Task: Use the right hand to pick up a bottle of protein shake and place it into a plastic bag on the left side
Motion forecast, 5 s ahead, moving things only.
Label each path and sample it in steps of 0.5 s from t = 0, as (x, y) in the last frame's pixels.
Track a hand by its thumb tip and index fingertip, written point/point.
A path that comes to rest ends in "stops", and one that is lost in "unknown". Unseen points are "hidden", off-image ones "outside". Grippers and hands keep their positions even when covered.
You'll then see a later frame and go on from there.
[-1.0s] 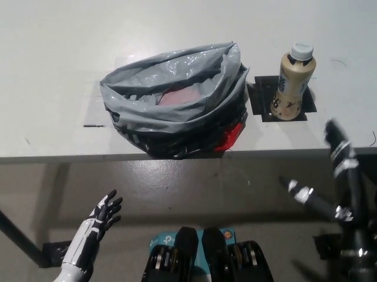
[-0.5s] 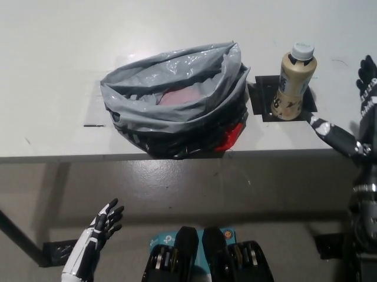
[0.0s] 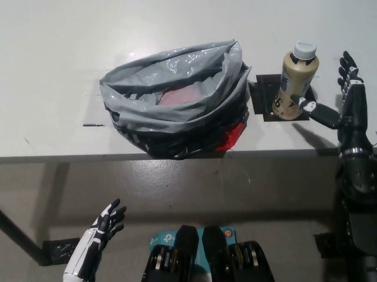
tan protein shake bottle: (295, 82) (294, 81) (298, 77) (303, 51) (247, 11) (152, 2) (140, 10) (157, 45) (171, 89) (172, 92) (172, 93)
left hand: (107, 216)/(119, 199) (108, 215)/(119, 198) (107, 212)/(120, 195) (109, 208)/(120, 190) (110, 206)/(120, 188) (112, 205)/(123, 187) (117, 202)/(127, 183) (119, 199)/(129, 179) (121, 194)/(131, 174) (123, 188)/(132, 169) (137, 189)/(133, 166)
right hand: (292, 96)/(345, 52) (281, 89)/(324, 53) (279, 92)/(307, 67) (283, 63)/(310, 47) (230, 20)/(259, 8) (149, 16)/(169, 0) (150, 31)/(157, 0) (160, 63)/(158, 19) (167, 83)/(167, 35) (178, 44)/(197, 6) (206, 67)/(229, 0)

